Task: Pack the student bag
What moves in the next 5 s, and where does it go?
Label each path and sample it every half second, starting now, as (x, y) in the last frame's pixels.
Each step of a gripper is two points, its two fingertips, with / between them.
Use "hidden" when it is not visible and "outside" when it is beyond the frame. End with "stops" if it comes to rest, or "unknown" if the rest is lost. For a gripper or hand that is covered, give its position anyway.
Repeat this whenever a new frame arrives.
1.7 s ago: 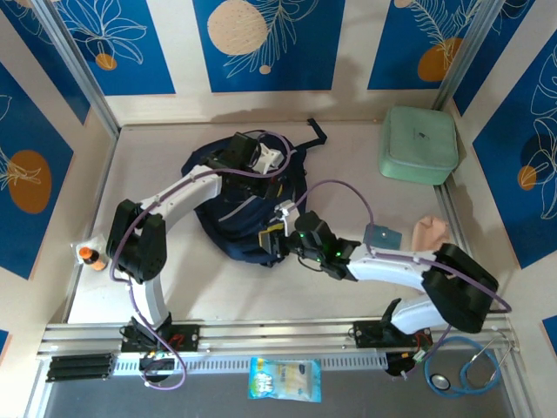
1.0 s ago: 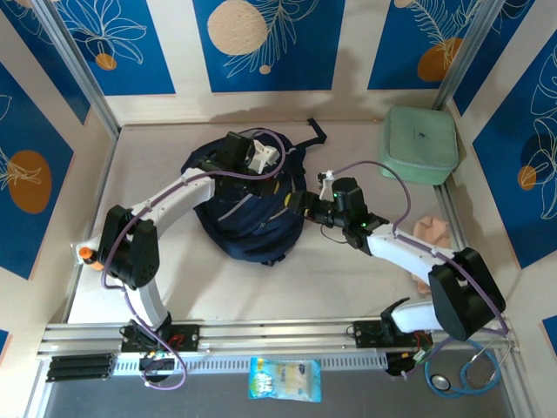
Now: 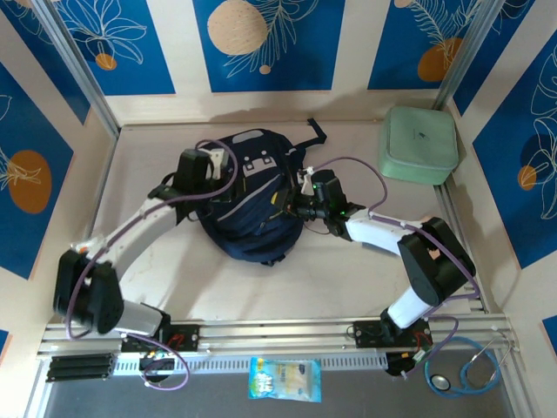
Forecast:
navy blue backpack: (245, 194) (245, 194) (245, 194) (243, 195) (242, 195) (242, 195) (242, 195) (243, 195) (245, 194) (252, 194) (261, 195)
robot's left gripper: (231, 185)/(243, 185) (236, 230)/(248, 230) (250, 230)/(258, 229) (247, 226)/(256, 225) (249, 225)/(258, 223) (250, 225)/(254, 224) (250, 224)/(250, 224) (239, 229)/(239, 229) (256, 228)/(256, 228) (256, 227)/(256, 227) (236, 230)/(236, 230)
robot's right gripper: (273, 200)/(275, 201) (268, 193)/(270, 194) (268, 192)/(269, 193) (263, 193)/(265, 195) (262, 193)/(263, 195) (260, 193)/(262, 195) (262, 192)/(263, 194) (273, 195)/(275, 197) (266, 199)/(270, 205) (281, 197)/(282, 198) (295, 192)/(296, 194)

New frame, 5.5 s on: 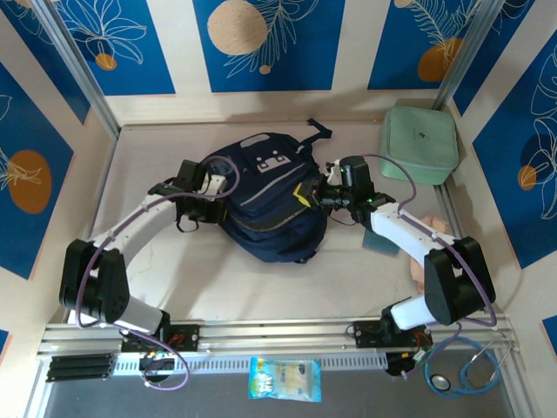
navy blue backpack: (264, 196) (263, 196) (252, 192) stops
pink cloth: (430, 253) (430, 253) (430, 253) (430, 253) (430, 253) (430, 253) (426, 251) (403, 226) (362, 221) (353, 219) (352, 215)
robot's left gripper: (221, 216)/(221, 216) (210, 203)/(214, 204) (175, 197)/(202, 195) (170, 192)/(201, 189) (176, 191)/(206, 189) (178, 186)/(207, 185) (177, 185)/(207, 184) (183, 186)/(211, 185) (236, 185)/(260, 199) (262, 192)/(276, 213) (266, 195)/(272, 204)
robot's right gripper: (297, 192)/(298, 193) (294, 191)/(295, 192) (278, 193)/(288, 201) (339, 206)/(357, 217) (397, 209)/(423, 224) (413, 229)/(439, 242) (425, 234)/(425, 234) (394, 200)/(394, 200) (349, 200)/(350, 200) stops

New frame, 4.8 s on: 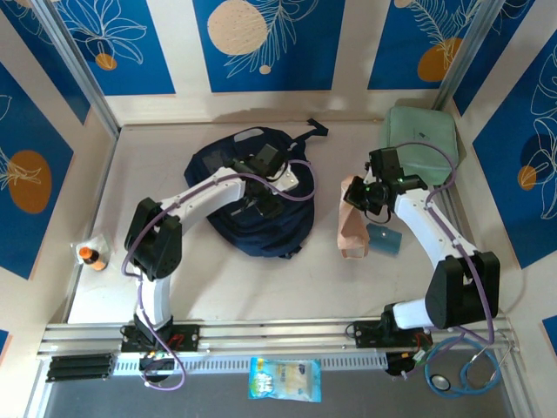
navy blue backpack: (253, 192) (252, 190) (253, 190) (261, 194) (269, 198) (276, 201) (276, 201) (276, 201) (274, 200) (273, 198) (272, 196)
pink cloth: (353, 218) (350, 211) (344, 206) (325, 205) (306, 203) (292, 202) (292, 203) (293, 204) (284, 198) (274, 192) (266, 187)
robot's left gripper: (264, 193)/(274, 209) (267, 196)/(269, 200) (268, 188)/(268, 188) (281, 153)/(281, 153) (288, 152)/(288, 152) stops
robot's right gripper: (349, 199)/(350, 200) (351, 197)/(352, 198) (345, 186)/(346, 187) (316, 167)/(316, 167) (299, 179)/(299, 180) (292, 186)/(301, 198) (289, 201)/(300, 210) (297, 212)/(298, 213) (284, 190)/(284, 190) (270, 190)/(271, 190) (268, 183)/(275, 191)

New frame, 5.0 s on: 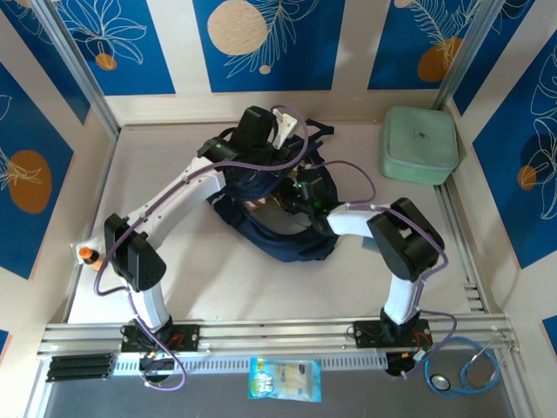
robot's left gripper: (286, 152)/(286, 152) (288, 160)/(288, 161) (278, 180)/(298, 191) (216, 200)/(238, 198) (216, 205)/(231, 197) (233, 196)/(237, 191) (234, 194)/(234, 194) (251, 216)/(251, 216) (258, 217)/(258, 217) stops
robot's right gripper: (268, 183)/(274, 191) (313, 193)/(323, 205) (352, 184)/(367, 195) (291, 177)/(308, 183) (280, 195)/(296, 201) (284, 194)/(298, 200) (284, 190)/(298, 196) (285, 172)/(300, 177) (288, 207)/(304, 209) (271, 224)/(282, 224) (269, 220)/(279, 219)

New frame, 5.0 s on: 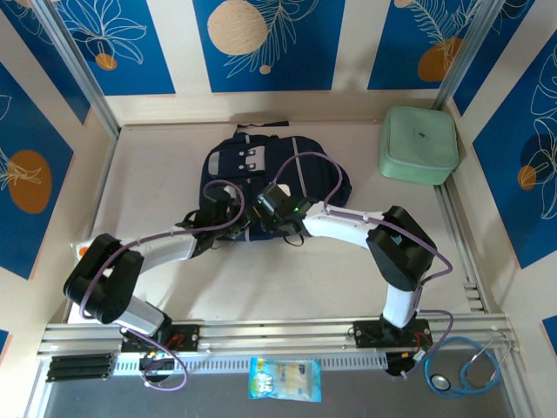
navy blue backpack: (272, 187) (272, 187) (273, 187) (273, 187) (272, 187) (256, 179) (238, 177) (233, 178) (235, 179) (261, 187) (279, 192)
robot's left gripper: (258, 215)/(258, 215) (258, 215)/(258, 215) (256, 215)/(257, 215) (256, 215)/(256, 215) (253, 214)/(253, 214) (228, 209)/(236, 201) (210, 210)/(218, 198) (218, 202)/(219, 201) (220, 204)/(220, 203) (225, 196)/(226, 195) (202, 198)/(210, 189)
robot's right gripper: (269, 220)/(279, 219) (277, 219)/(281, 219) (302, 220)/(306, 220) (295, 219)/(303, 218) (307, 218)/(308, 218) (295, 210)/(295, 210) (238, 218)/(238, 218) (236, 219)/(236, 219) (274, 210)/(274, 210) (277, 221)/(277, 221) (237, 225)/(238, 225)

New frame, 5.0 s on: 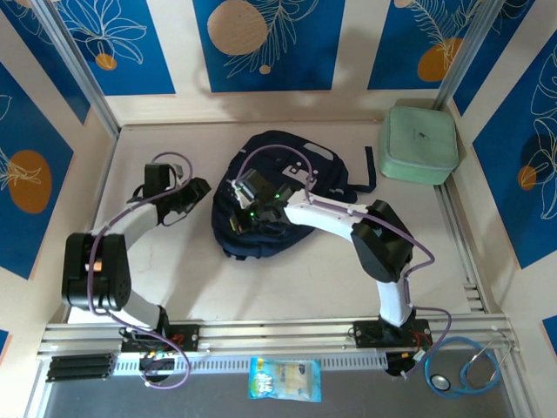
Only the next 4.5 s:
navy blue backpack: (279, 192) (277, 191) (277, 191) (280, 190) (282, 189) (277, 186) (272, 183) (271, 182) (275, 183) (276, 183)
robot's left gripper: (202, 198)/(210, 189) (216, 200)/(219, 194) (216, 203)/(219, 197) (229, 203)/(229, 203) (224, 195)/(224, 195) (218, 196)/(222, 191) (213, 200)/(218, 192) (224, 197)/(226, 194) stops
robot's right gripper: (237, 224)/(237, 224) (231, 221)/(231, 221) (230, 221)/(231, 221) (248, 224)/(248, 224) (287, 231)/(287, 231) (294, 224)/(295, 224) (264, 218)/(264, 218) (264, 220)/(265, 220) (301, 208)/(301, 208) (315, 201)/(327, 201)

